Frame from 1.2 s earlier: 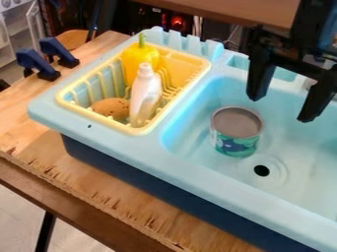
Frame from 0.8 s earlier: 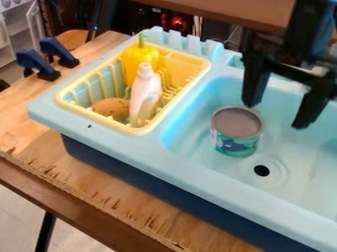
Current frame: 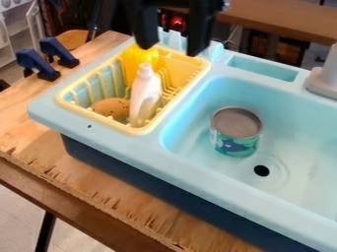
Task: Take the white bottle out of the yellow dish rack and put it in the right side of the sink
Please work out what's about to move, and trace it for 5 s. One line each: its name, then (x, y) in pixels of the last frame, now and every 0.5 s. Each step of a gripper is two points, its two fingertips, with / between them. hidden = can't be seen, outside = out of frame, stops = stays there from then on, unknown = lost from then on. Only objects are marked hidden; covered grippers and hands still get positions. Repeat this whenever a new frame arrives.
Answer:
white bottle: (145, 97) (145, 97) (145, 97) (145, 97) (146, 97) (156, 98) (204, 107) (252, 115) (301, 123) (318, 138) (330, 145)
black robot gripper: (147, 47)/(193, 54) (131, 46)/(170, 54) (131, 49)/(171, 63) (132, 59)/(164, 71) (134, 70)/(158, 79) (145, 79)/(163, 86) (193, 84)/(214, 90) (242, 88)/(264, 94) (291, 93)/(314, 98) (312, 111)/(331, 118) (329, 116)/(335, 124)

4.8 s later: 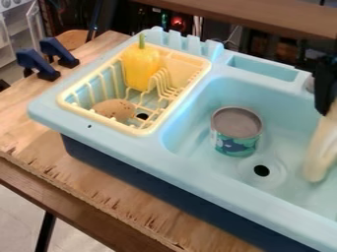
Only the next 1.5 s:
white bottle: (328, 142) (333, 149) stops
black robot gripper: (324, 114)/(335, 122) (333, 119)/(335, 129) (329, 123)/(335, 139) (326, 84)/(335, 100)

